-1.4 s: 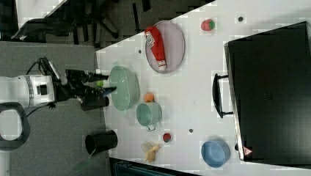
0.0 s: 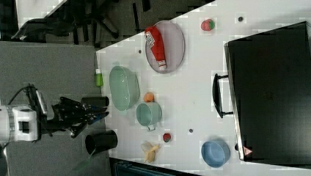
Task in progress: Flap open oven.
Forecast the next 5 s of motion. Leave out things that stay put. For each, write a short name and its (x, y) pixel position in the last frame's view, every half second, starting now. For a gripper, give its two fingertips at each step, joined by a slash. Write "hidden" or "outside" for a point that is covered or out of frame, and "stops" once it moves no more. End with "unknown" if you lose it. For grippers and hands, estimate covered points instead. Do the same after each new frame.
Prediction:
oven door with black handle: (230, 94) (230, 94) (230, 94) (230, 94) (230, 94) (230, 94) (229, 94) (227, 94) (222, 94) stops
black robot gripper: (106, 109)/(108, 113) (137, 110)/(140, 113) (171, 108)/(173, 111) (209, 102)/(209, 106) (223, 100)/(222, 103) (229, 98)/(227, 101) (227, 96)/(226, 99) (223, 95)/(222, 97) (214, 95)/(214, 97) (210, 100)/(210, 102) (198, 96)/(198, 98)

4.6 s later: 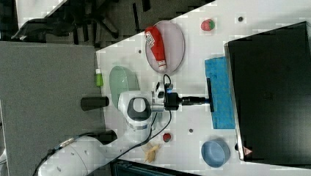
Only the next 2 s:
black robot gripper: (210, 100)/(210, 102) (196, 95)/(196, 97) (182, 90)/(183, 93) (152, 92)/(154, 96) (133, 95)/(136, 99)

